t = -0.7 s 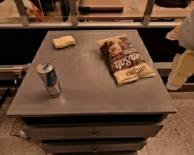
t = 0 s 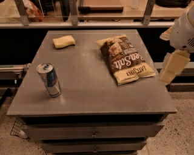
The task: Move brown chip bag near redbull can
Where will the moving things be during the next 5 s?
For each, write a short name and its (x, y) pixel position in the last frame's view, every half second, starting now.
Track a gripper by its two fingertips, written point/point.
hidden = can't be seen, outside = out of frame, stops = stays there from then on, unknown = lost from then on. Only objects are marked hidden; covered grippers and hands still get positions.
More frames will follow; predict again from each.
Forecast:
brown chip bag: (124, 59) (124, 59) (124, 59) (123, 57) (122, 55) (122, 55) (114, 58) (103, 64) (92, 69) (84, 73) (81, 74)
robot gripper: (161, 83)/(160, 37) (143, 71)/(151, 36) (132, 66)/(144, 39) (126, 62)/(132, 51) (125, 55)/(127, 53) (125, 54)/(127, 52) (118, 56)/(120, 54) (108, 60)/(109, 58) (98, 64)/(99, 61) (90, 69)/(91, 66) (87, 71)/(89, 68)

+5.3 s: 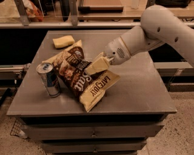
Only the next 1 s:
robot gripper: (85, 72)/(87, 69) (88, 76)/(94, 61) (98, 74)/(101, 54)

